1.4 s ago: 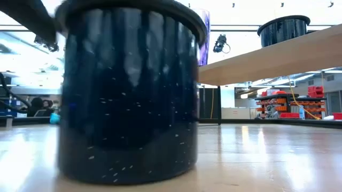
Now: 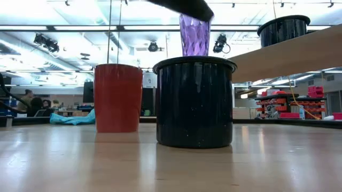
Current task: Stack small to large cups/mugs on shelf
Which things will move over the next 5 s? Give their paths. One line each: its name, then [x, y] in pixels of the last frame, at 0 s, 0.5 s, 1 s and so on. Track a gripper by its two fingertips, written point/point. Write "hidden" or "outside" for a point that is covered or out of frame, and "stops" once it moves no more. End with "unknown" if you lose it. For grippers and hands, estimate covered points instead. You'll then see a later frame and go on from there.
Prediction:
dark blue speckled enamel mug: [195, 101] [198, 102] [200, 103] [202, 103] [202, 103] [202, 103] [204, 104] [207, 104] [199, 102] [186, 99] [193, 100]
left gripper: [208, 22]/[214, 16] [192, 36]/[200, 29] [177, 50]/[186, 42] [165, 49]/[177, 42] [203, 36]/[212, 25] [228, 69]/[222, 64] [225, 83]/[218, 79] [216, 89]/[214, 84] [186, 86]/[189, 82] [147, 80]/[157, 77] [153, 72]/[174, 66]

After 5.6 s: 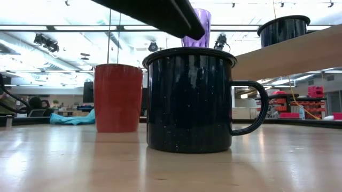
dark blue speckled enamel mug: [196, 100] [197, 100] [198, 101] [195, 85] [203, 38] [216, 11] [227, 9] [237, 7] [237, 9] stops
left gripper: [197, 40]/[204, 35] [189, 56]/[197, 51] [182, 73]/[191, 68] [174, 59]/[182, 54] outside outside outside outside outside outside outside

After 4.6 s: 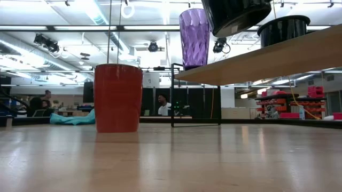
dark blue speckled enamel mug: [236, 10] [236, 10] [236, 10] [239, 13] [257, 15] [262, 16] [263, 18] [263, 20] [263, 21] [263, 23] [263, 24]
left gripper: outside outside outside [203, 3]/[209, 0] [221, 4]/[227, 0] [226, 7]/[233, 2] [228, 10]/[234, 4] [229, 12]/[236, 7] [231, 13]/[237, 8] [232, 14]/[238, 9] [233, 15]/[240, 10]

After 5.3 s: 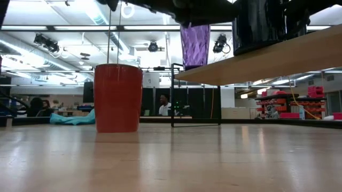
left gripper: [235, 17]/[244, 11] [238, 19]/[246, 13] [239, 19]/[247, 13] [241, 18]/[248, 13] [242, 17]/[249, 13] [243, 17]/[248, 14] [244, 19]/[246, 18] [245, 22]/[243, 22] [246, 18]/[242, 20] [245, 16]/[242, 18] [224, 19]/[221, 21]
right gripper: [284, 13]/[289, 16] [285, 8]/[293, 14] [289, 10]/[294, 15] [292, 13]/[296, 17] [296, 17]/[300, 20] [300, 21]/[304, 23] outside outside outside outside outside

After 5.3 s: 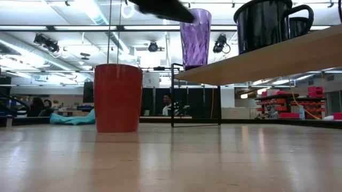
red mug with white handle: [118, 98] [118, 98] [118, 98] [117, 98] [112, 98] [107, 98] [105, 98] [106, 98] stops
left gripper: [194, 20]/[191, 21] [105, 28]/[108, 23] [119, 58]/[123, 55] [129, 68]/[133, 66] [111, 75]/[117, 73] [93, 82]/[101, 81] [85, 81]/[96, 80] [104, 73]/[113, 70] [123, 77]/[125, 74] [111, 82]/[114, 79] [84, 79]/[91, 78]

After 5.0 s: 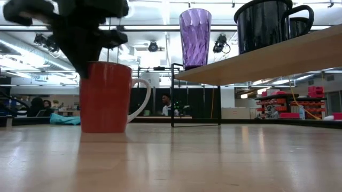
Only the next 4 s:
red mug with white handle: [108, 97] [107, 97] [107, 97] [107, 97] [107, 97] [109, 97] [117, 87] [135, 59] [154, 31]
left gripper: [84, 79]/[91, 78] [75, 61]/[95, 60] [65, 61]/[90, 58] [70, 70]/[91, 67] [75, 82]/[96, 79] [79, 85]/[93, 83] [89, 75]/[96, 73] [106, 50]/[113, 46] [123, 25]/[130, 20]

